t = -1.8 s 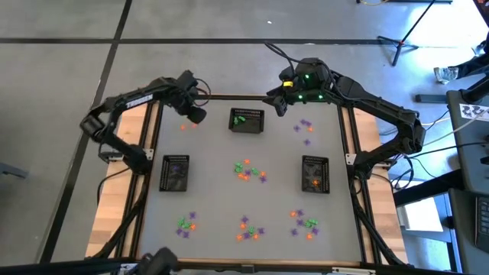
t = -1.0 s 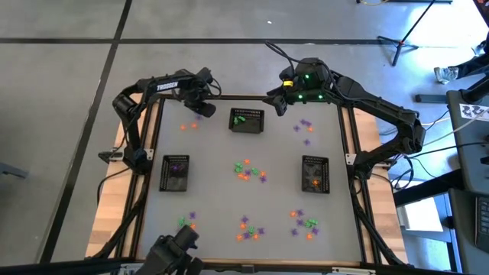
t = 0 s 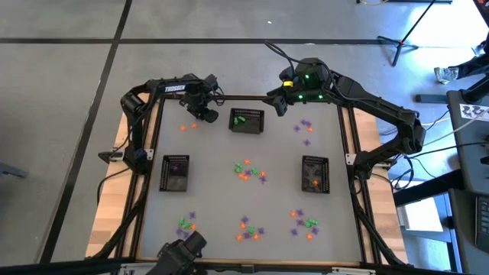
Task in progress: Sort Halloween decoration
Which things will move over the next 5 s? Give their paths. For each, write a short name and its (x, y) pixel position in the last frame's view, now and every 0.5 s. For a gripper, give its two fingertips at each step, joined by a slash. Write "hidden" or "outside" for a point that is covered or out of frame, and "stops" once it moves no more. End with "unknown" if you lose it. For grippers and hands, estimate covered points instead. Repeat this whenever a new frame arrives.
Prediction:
purple toy spider: (199, 117) (196, 120) (189, 133) (180, 153) hidden (180, 171) stops
robot's left gripper: (199, 121)/(203, 123) (200, 124)/(200, 124) (195, 120)/(195, 120) (184, 151)/(184, 151) (176, 172)/(178, 175) (192, 140)/(195, 144) (189, 121)/(194, 124) (195, 107)/(200, 109) (193, 112)/(197, 115) (195, 117)/(198, 118) (200, 118)/(200, 118)

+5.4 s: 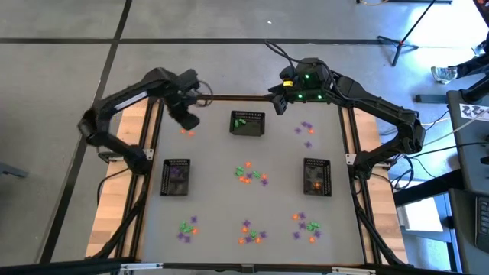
orange toy pumpkin: (183, 131) hidden hidden hidden hidden (183, 131) (184, 131) (202, 112) (215, 98) hidden hidden
robot's left gripper: (185, 126)/(185, 126) (170, 162)/(170, 162) (174, 169)/(176, 172) (187, 136)/(191, 139) (182, 128)/(186, 131) (183, 131)/(187, 134) (184, 132)/(185, 133) (195, 119)/(195, 119) (229, 96)/(229, 96) (244, 111)/(244, 111) (245, 111)/(245, 111)
robot's right gripper: (264, 97)/(269, 91) (263, 96)/(268, 89) (263, 97)/(268, 90) (263, 96)/(267, 89) (263, 96)/(268, 90) (263, 96)/(268, 90) (263, 96)/(268, 90) (263, 96)/(268, 90) (250, 99)/(252, 94) (244, 113)/(245, 106) (244, 115)/(245, 108)

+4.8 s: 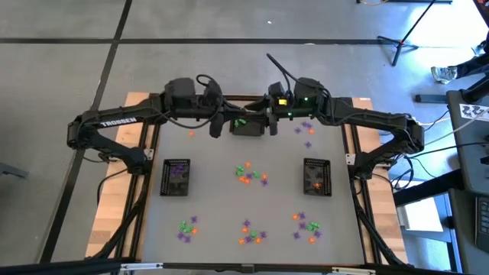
orange toy pumpkin: hidden hidden hidden hidden (242, 112) (272, 121) (313, 155) (318, 175) (319, 181) stops
robot's left gripper: (245, 112)/(245, 112) (245, 111)/(245, 111) (245, 111)/(245, 111) (245, 111)/(245, 111) (244, 105)/(245, 109) (229, 88)/(231, 94) (233, 92)/(236, 98) (233, 96)/(236, 101) (199, 108)/(204, 112) (190, 129)/(194, 134) (191, 131)/(196, 136)
robot's right gripper: (244, 115)/(245, 107) (244, 115)/(245, 108) (244, 115)/(244, 112) (244, 115)/(244, 115) (245, 116)/(245, 116) (276, 123)/(276, 123) (320, 162)/(320, 162) (322, 181)/(323, 180) (306, 166)/(308, 162) (299, 142)/(301, 137) (296, 143)/(299, 138)

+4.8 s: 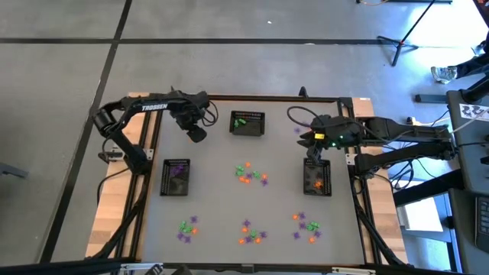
orange toy pumpkin: hidden hidden hidden hidden hidden (231, 113) (235, 118) (242, 126) (244, 128) stops
robot's left gripper: (190, 130)/(194, 135) (190, 131)/(195, 136) (191, 134)/(194, 137) (195, 135)/(195, 135) (208, 126)/(208, 126) (230, 113)/(230, 113) (233, 123)/(233, 123) (243, 131)/(243, 131) stops
robot's right gripper: (297, 142)/(300, 138) (294, 144)/(296, 139) (293, 144)/(295, 139) (292, 143)/(294, 139) (284, 135)/(286, 130) (255, 124)/(256, 120) (245, 125)/(245, 119) (243, 123)/(245, 116) (244, 126)/(245, 119) (244, 124)/(244, 123) (245, 126)/(245, 126)

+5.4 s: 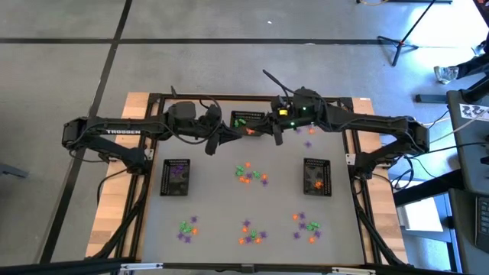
orange toy pumpkin: (250, 131) (292, 151) (323, 169) (316, 178) stops
orange toy pumpkin: (311, 131) (311, 131) (311, 131) (311, 131) hidden hidden hidden hidden hidden (322, 168) (324, 188)
robot's left gripper: (241, 137)/(241, 137) (241, 136)/(241, 140) (241, 136)/(241, 140) (241, 135)/(241, 139) (241, 135)/(241, 139) (241, 135)/(241, 139) (241, 135)/(241, 139) (241, 135)/(241, 139) (241, 133)/(241, 136) (240, 127)/(241, 130) (240, 127)/(241, 130)
robot's right gripper: (250, 128)/(250, 128) (292, 152)/(292, 152) (323, 167)/(323, 166) (312, 155)/(314, 149) (309, 138)/(314, 134) (307, 133)/(312, 131) (307, 136)/(312, 133) (312, 136)/(312, 136) (316, 141)/(316, 141) (324, 173)/(324, 172) (313, 165)/(316, 158)

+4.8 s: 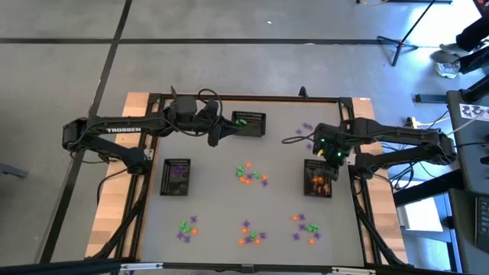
purple toy spider: (309, 146) (309, 146) (309, 146) hidden hidden hidden (285, 138) (273, 124) (265, 125) (263, 125) (258, 125)
robot's left gripper: (240, 127)/(241, 130) (240, 127)/(241, 131) (240, 128)/(241, 131) (240, 130)/(240, 133) (240, 130)/(240, 133) (240, 131)/(240, 134) (241, 128)/(242, 131) (251, 129)/(253, 129) (257, 123)/(259, 122) (258, 122)/(260, 121) (255, 126)/(258, 126)
robot's right gripper: (322, 177)/(323, 172) (309, 152)/(314, 145) (306, 139)/(311, 134) (306, 147)/(312, 142) (308, 150)/(311, 147) (308, 148)/(309, 147) (292, 143)/(292, 143) (271, 125)/(271, 125) (265, 126)/(265, 126) (263, 125)/(263, 125) (259, 128)/(259, 128)

